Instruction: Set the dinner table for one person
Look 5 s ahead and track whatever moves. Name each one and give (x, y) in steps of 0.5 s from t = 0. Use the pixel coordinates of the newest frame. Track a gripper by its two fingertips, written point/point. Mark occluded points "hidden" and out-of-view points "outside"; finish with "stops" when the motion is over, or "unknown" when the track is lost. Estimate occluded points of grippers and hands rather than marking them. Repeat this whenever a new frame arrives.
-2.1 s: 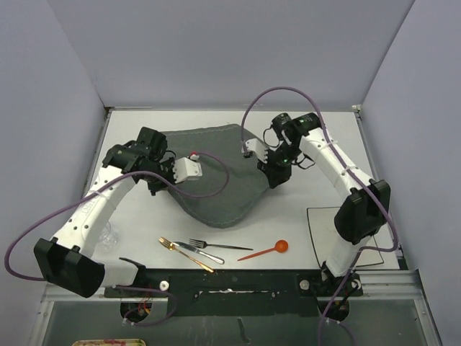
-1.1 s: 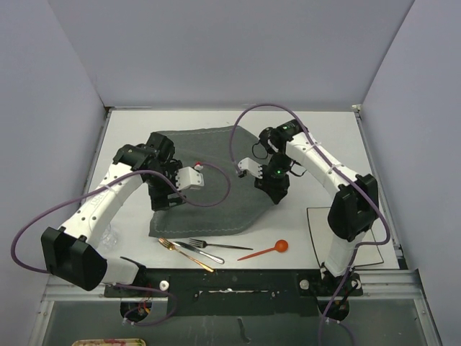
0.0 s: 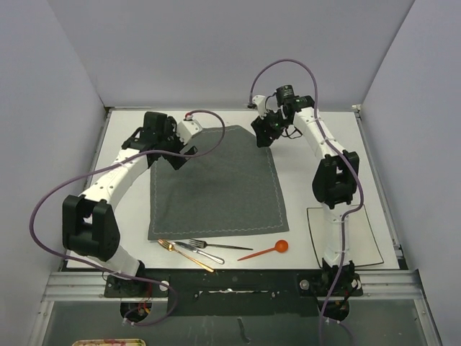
dark grey cloth placemat: (216, 182) (216, 182) (216, 182) (216, 182) (216, 182) (221, 180) (238, 171) (237, 171) stops
robot's right gripper: (259, 145)/(265, 137) (260, 145)/(267, 137) (259, 146)/(264, 141) (258, 145)/(263, 140) (259, 148)/(261, 146) (268, 145)/(269, 145) (286, 134)/(287, 133) (262, 146)/(263, 145) (246, 170)/(248, 166) (246, 162)/(249, 155) (252, 150)/(257, 144)

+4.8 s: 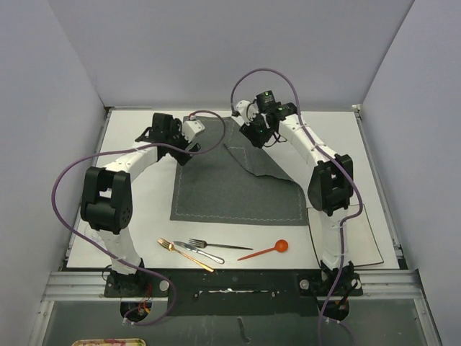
robot's left gripper: (179, 141)/(192, 157) (176, 142)/(189, 157) (176, 142)/(190, 158) (182, 146)/(194, 161) (183, 151)/(195, 166) (183, 152)/(195, 167) (184, 154)/(195, 169) (184, 155)/(195, 170) (184, 158)/(195, 172) stops
robot's right gripper: (254, 146)/(259, 138) (245, 154)/(250, 150) (243, 157)/(248, 153) (244, 156)/(250, 152) (244, 156)/(250, 152) (244, 156)/(249, 153) (243, 156)/(247, 153) (236, 158)/(238, 156) (236, 159)/(236, 158) (241, 153)/(242, 152) (258, 135)/(258, 134)

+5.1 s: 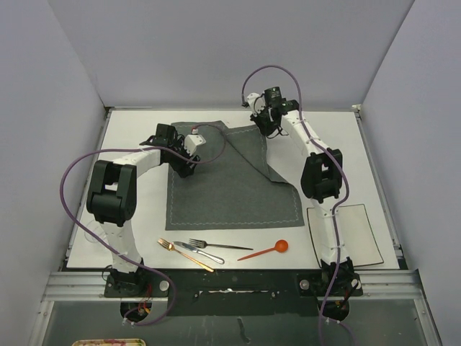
robot's left gripper: (185, 161)/(193, 173) (185, 166)/(192, 177) (184, 169)/(191, 180) (184, 168)/(192, 181) (183, 162)/(194, 178) (184, 161)/(195, 177) (183, 159)/(195, 174) (179, 166)/(191, 179) (179, 167)/(190, 180) (179, 172)/(189, 184) (178, 178)/(188, 190)
robot's right gripper: (263, 133)/(264, 132) (281, 123)/(282, 123) (283, 125)/(284, 124) (286, 124)/(287, 123) (292, 128)/(293, 127) (290, 131)/(295, 126) (288, 129)/(295, 124) (269, 154)/(269, 153) (264, 170)/(265, 170) (265, 170)/(266, 170) (266, 164)/(267, 163)

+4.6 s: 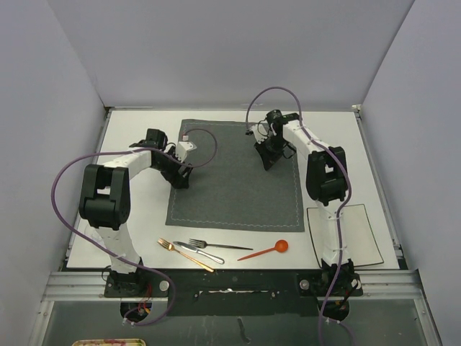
robot's left gripper: (179, 174)/(189, 186) (178, 179)/(187, 191) (177, 184)/(186, 197) (177, 184)/(186, 196) (177, 180)/(185, 192) (176, 182)/(185, 194) (175, 184)/(184, 196) (176, 182)/(184, 194) (184, 182)/(192, 192) (185, 185)/(192, 194) (185, 188)/(191, 197)
robot's right gripper: (266, 169)/(266, 168) (266, 164)/(267, 163) (266, 165)/(267, 164) (268, 165)/(268, 164) (272, 169)/(273, 168) (273, 168)/(273, 167) (272, 166)/(273, 165) (271, 161)/(272, 161) (273, 162)/(273, 162) stops

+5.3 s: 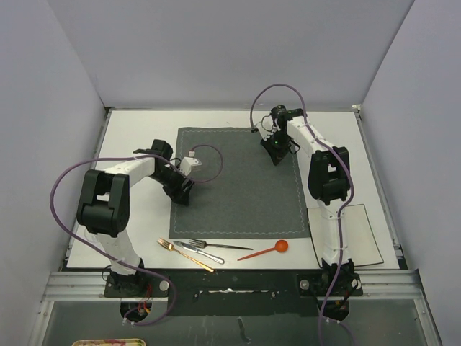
dark grey cloth placemat: (238, 184) (238, 184) (234, 185) (232, 185) stops
robot's left gripper: (183, 195)/(189, 204) (181, 196)/(187, 205) (177, 195)/(184, 204) (173, 193)/(180, 202) (173, 194)/(180, 204) (171, 192)/(179, 203) (165, 183)/(175, 194) (160, 180)/(171, 192) (157, 177)/(168, 188) (157, 177)/(168, 189) (158, 169)/(171, 180)

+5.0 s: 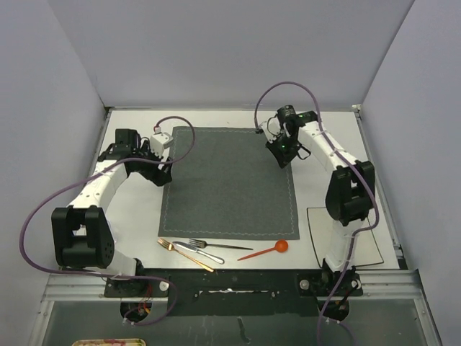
robot's left gripper: (158, 168)/(172, 179) (161, 172)/(174, 182) (185, 182)/(195, 195) (224, 187)/(230, 201) (260, 194)/(266, 204) (283, 204)/(288, 213) (282, 204)/(287, 214) (279, 203)/(284, 214) stops
robot's right gripper: (282, 167)/(283, 166) (320, 192)/(326, 187) (350, 201)/(364, 196) (355, 208)/(369, 204) (365, 211)/(377, 209) (367, 214)/(379, 213) (367, 224)/(377, 224) (367, 230)/(375, 231) (367, 231)/(375, 232) (367, 233)/(371, 233) (363, 232)/(367, 232)

